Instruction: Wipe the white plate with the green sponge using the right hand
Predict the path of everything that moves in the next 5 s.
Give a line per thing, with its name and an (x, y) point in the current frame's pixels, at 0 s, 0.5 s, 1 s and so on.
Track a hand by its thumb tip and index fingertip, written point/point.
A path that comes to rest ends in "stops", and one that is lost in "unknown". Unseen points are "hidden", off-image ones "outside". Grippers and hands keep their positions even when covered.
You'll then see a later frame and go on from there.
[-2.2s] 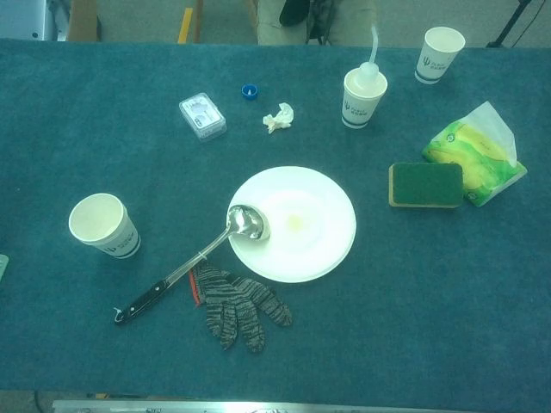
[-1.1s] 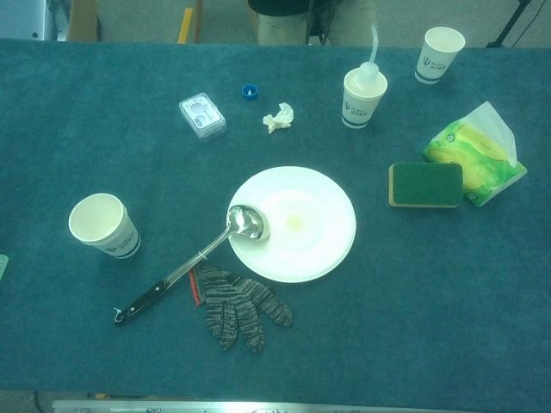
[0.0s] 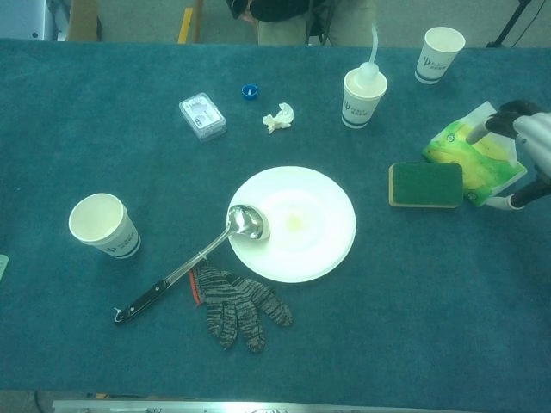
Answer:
green and yellow sponge: (425, 185) (425, 185) (425, 185) (425, 185) (424, 186) (424, 185) (398, 187) (363, 187) (357, 185) (362, 195) (348, 200)
five-fingered robot hand: (487, 201)/(469, 140) (461, 211)/(443, 156) (458, 212)/(440, 161) (453, 209)/(438, 163) (452, 210)/(431, 163) (444, 208)/(431, 165) (421, 210)/(407, 167) (388, 208)/(372, 167) (384, 203)/(364, 164) (390, 209)/(367, 172) (375, 213)/(350, 177)

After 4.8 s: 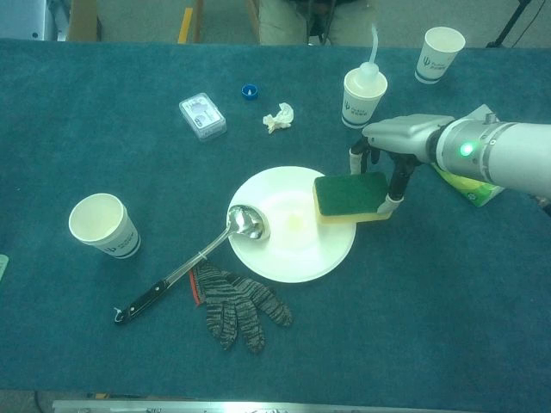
green and yellow sponge: (352, 198) (342, 203) (329, 203) (320, 214) (332, 209) (322, 214) (313, 214) (309, 211) (313, 209) stops
steel ladle with black handle: (194, 262) (194, 262) (194, 262) (194, 262) (193, 262) (186, 267) (182, 269) stops
five-fingered robot hand: (380, 212)/(356, 176) (368, 214)/(343, 180) (355, 213)/(330, 181) (347, 223)/(319, 191) (360, 219)/(332, 186) (349, 223)/(322, 191) (341, 224)/(313, 191) (336, 220)/(308, 188) (340, 217)/(312, 185) stops

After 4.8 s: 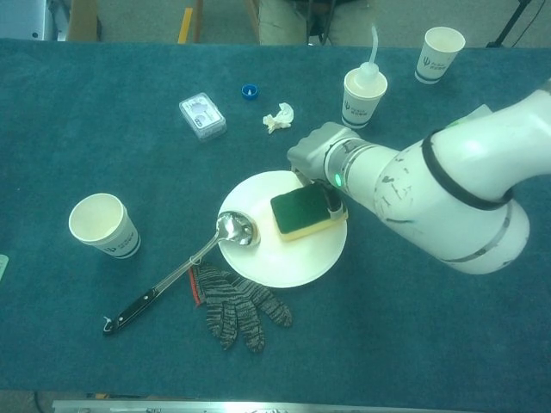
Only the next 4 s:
green and yellow sponge: (309, 210) (317, 199) (306, 213) (334, 200) (362, 179) (383, 200) stops
five-fingered robot hand: (337, 218)/(307, 186) (344, 207)/(315, 176) (332, 221)/(304, 189) (362, 206)/(332, 176) (393, 194)/(365, 157) (413, 201)/(371, 140) (413, 161)/(381, 76) outside outside

